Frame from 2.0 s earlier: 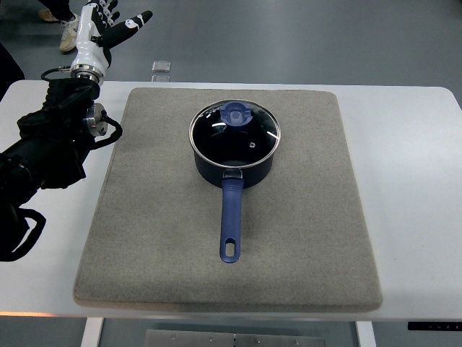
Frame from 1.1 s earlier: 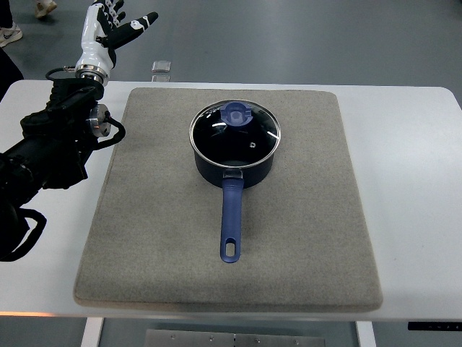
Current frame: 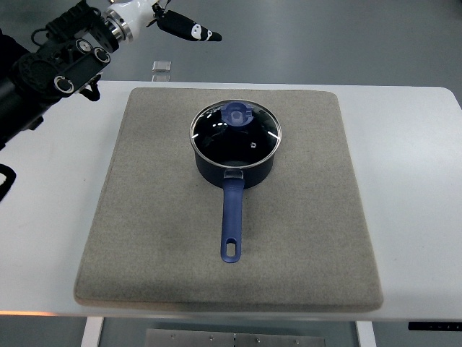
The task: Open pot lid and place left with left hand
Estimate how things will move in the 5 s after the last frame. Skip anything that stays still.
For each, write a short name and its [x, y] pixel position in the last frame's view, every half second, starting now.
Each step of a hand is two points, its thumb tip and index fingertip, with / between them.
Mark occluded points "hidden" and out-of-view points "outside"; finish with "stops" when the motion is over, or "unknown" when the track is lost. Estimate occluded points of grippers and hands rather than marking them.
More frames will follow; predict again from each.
left robot hand: [220, 38]/[213, 0] [221, 46]/[263, 1] [209, 82]/[263, 48] [199, 112]/[263, 86] [195, 120]/[258, 98] [192, 129]/[254, 109] [191, 133]/[253, 114] [199, 119]/[262, 105] [200, 124]/[261, 114] [198, 126]/[258, 116] [202, 122]/[260, 111]

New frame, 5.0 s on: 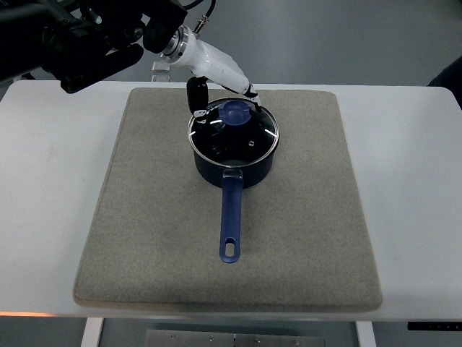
glass lid with blue knob: [233, 132] [233, 132] [233, 132] [233, 132] [230, 131] [228, 129] [228, 126] [221, 113] [188, 84] [144, 65] [124, 85]
left robot hand: [202, 122]/[260, 111] [201, 125]/[259, 114] [209, 125]/[263, 116] [212, 126]/[255, 117] [217, 126]/[251, 113] [216, 121]/[250, 111] [217, 119]/[250, 109] [211, 106]/[242, 96] [181, 81]/[205, 72] [139, 64]/[159, 52] [118, 83]/[136, 72]

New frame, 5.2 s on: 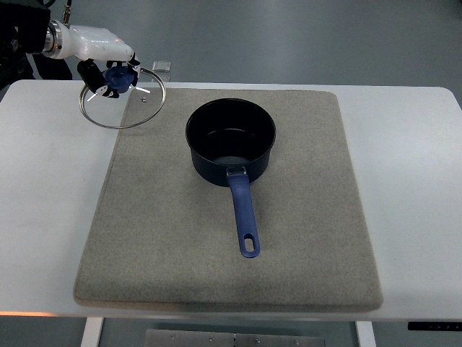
glass lid with blue knob: [123, 98] [131, 121] [143, 136] [154, 137] [152, 136] [153, 138] stops
left robot hand: [116, 96]/[134, 85] [124, 120]/[142, 109] [137, 135]/[154, 123] [148, 135]/[166, 124] [146, 135]/[164, 124] [147, 137]/[165, 126] [147, 139]/[172, 123] [154, 129]/[185, 105] [167, 83]/[189, 48] [158, 27]/[149, 0] [119, 0]/[83, 0]

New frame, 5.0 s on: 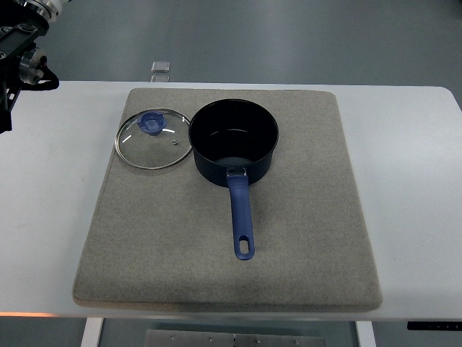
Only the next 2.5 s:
left robot hand: [119, 0]/[83, 0] [130, 0]/[92, 0] [134, 2]/[100, 0] [133, 13]/[98, 0] [142, 37]/[110, 15] [146, 42]/[114, 19]

